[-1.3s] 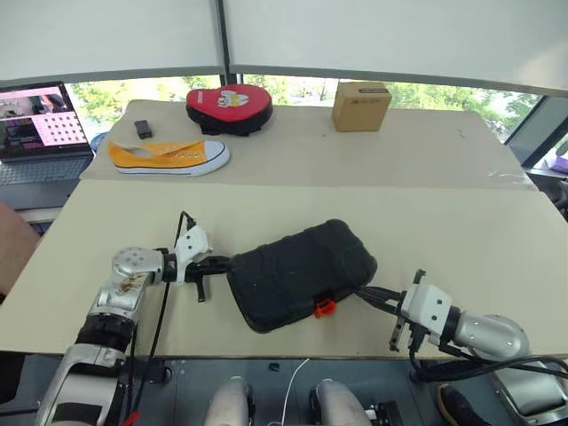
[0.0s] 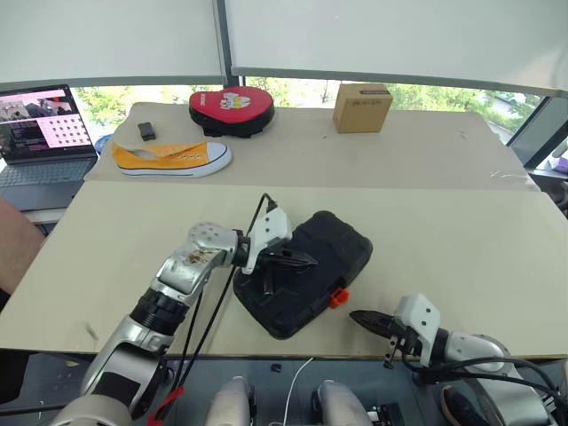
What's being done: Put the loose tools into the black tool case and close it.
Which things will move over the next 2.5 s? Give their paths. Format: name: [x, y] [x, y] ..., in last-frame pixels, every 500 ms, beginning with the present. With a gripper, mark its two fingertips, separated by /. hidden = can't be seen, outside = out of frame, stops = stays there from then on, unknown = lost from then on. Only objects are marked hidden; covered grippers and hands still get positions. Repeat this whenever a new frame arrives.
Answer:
black tool case with red latch: [304, 274] [304, 274] [298, 273] [292, 271] [289, 271] [288, 272]
left gripper: [318, 262]/[316, 264] [316, 266]/[315, 268] [314, 266]/[312, 268] [311, 265]/[309, 267] [304, 263]/[303, 269] [277, 252]/[284, 268]
right gripper: [350, 315]/[351, 312] [338, 307]/[340, 304] [334, 302]/[335, 299] [329, 295]/[330, 293] [328, 295]/[330, 292] [351, 295]/[355, 288]

